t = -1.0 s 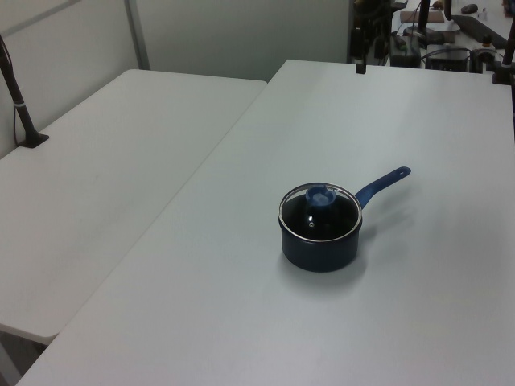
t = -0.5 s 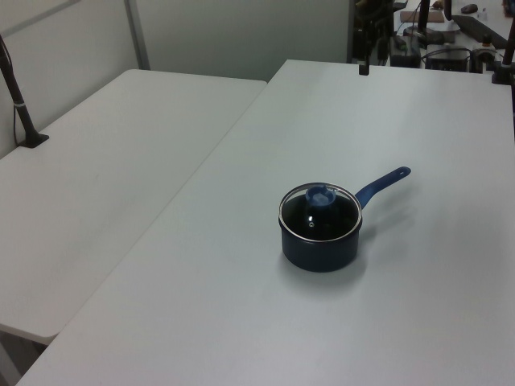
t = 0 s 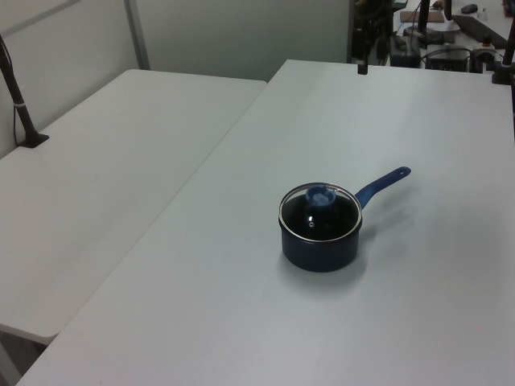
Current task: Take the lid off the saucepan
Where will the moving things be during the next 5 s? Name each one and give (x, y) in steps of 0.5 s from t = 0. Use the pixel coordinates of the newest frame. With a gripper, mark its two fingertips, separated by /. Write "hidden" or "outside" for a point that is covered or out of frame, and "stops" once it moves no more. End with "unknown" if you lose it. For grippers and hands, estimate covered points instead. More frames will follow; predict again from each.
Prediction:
glass lid with blue knob: (320, 211) (320, 211) (320, 211) (320, 211) (320, 212) (319, 215) (319, 216) (312, 186) (328, 141) (346, 127) (351, 134)
gripper: (380, 60)/(363, 75) (364, 76)/(350, 92) (337, 126)/(320, 146) (328, 169)/(312, 195) (327, 185)/(312, 210) (325, 190)/(314, 211) (325, 191)/(314, 210) (321, 161)/(307, 177) (337, 121)/(323, 132) (355, 111)/(341, 120) (360, 119)/(347, 129)

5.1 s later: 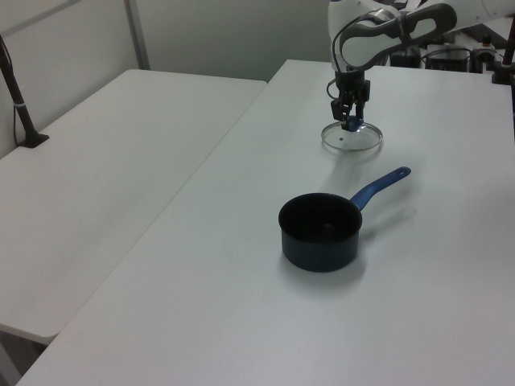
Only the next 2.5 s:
glass lid with blue knob: (352, 135) (352, 142) (348, 146) stops
gripper: (359, 120)/(347, 130) (359, 126)/(347, 137) (358, 125)/(342, 142) (355, 106)/(337, 122) (378, 68)/(360, 84) (383, 62)/(367, 78)

